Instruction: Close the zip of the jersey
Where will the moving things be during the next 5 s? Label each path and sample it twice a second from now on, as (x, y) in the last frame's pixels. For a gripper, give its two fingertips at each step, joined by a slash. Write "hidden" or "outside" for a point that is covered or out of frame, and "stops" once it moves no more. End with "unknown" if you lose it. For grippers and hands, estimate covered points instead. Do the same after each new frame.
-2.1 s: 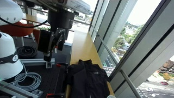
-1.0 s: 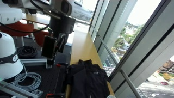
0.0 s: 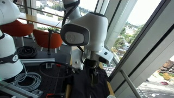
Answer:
gripper: (92, 85)/(89, 73) (96, 88)/(92, 77) (95, 94)/(92, 83) (93, 97)/(91, 87) outside/(91, 90) (94, 97)/(92, 88) (91, 96)/(89, 87) (91, 97)/(88, 87) (91, 97)/(89, 87) outside/(88, 89) outside/(89, 90)

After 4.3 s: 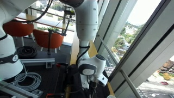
zipper pull: (90, 96) hidden hidden hidden hidden hidden hidden hidden hidden (90, 93) (89, 86)
gripper: outside/(89, 88) outside/(88, 90) outside/(89, 89) outside/(89, 88) outside/(89, 89) outside/(89, 91) (91, 97)/(90, 95) (92, 96)/(91, 96) (91, 95)/(91, 94) (90, 90)/(90, 89) (89, 85)/(89, 84)

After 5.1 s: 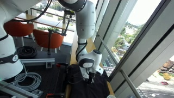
zipper pull: (89, 85) (89, 82) (88, 80) (88, 78) (87, 76) (87, 73) (87, 70) (86, 68) (86, 66) (85, 64) (84, 63)
gripper: (89, 84)/(89, 83) (89, 80)/(88, 79) (88, 78)/(88, 78) (88, 78)/(87, 77) (87, 76)/(87, 75) (87, 73)/(87, 73) (86, 71)/(86, 70) (86, 68)/(86, 68) (86, 66)/(86, 66) (85, 64)/(85, 64) (84, 63)/(84, 63)

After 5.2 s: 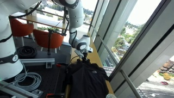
gripper: (84, 62)/(83, 62) (84, 61)/(83, 61) (84, 61)/(84, 61) (84, 61)/(84, 61) (84, 60)/(84, 60) (86, 59)/(83, 57) (87, 59)/(83, 55) (86, 63)/(83, 58) (86, 68)/(83, 62) (89, 69)/(86, 61) (91, 66)/(88, 58)

